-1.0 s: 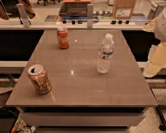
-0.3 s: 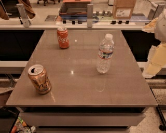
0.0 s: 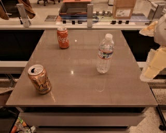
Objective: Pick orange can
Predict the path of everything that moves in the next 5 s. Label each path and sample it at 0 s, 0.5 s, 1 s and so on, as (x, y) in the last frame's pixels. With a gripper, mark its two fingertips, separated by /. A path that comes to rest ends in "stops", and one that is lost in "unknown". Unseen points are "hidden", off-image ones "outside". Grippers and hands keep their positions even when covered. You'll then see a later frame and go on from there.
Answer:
robot gripper: (140, 32)/(142, 79) (132, 39)/(133, 87) (122, 48)/(122, 92) (112, 59)/(111, 90) (103, 72)/(102, 81) (91, 69)/(90, 87) (82, 62)/(82, 98) (80, 56)/(81, 103) (77, 54)/(77, 102) (71, 55)/(70, 99) (66, 55)/(65, 98)

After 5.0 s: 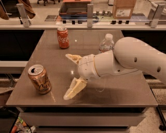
orange LaCroix can: (40, 79) (40, 79) (40, 79) (40, 79) (40, 79) (38, 80) (37, 81) (35, 80) (35, 77) (32, 66) (23, 56)
robot gripper: (66, 55)/(65, 98) (61, 57)/(59, 101) (56, 58)/(52, 102) (50, 58)/(43, 103) (43, 58)/(31, 104) (38, 62)/(28, 98) (34, 67)/(25, 92) (30, 68)/(23, 88) (30, 65)/(23, 85) (26, 53)/(20, 75) (17, 41)/(13, 67)

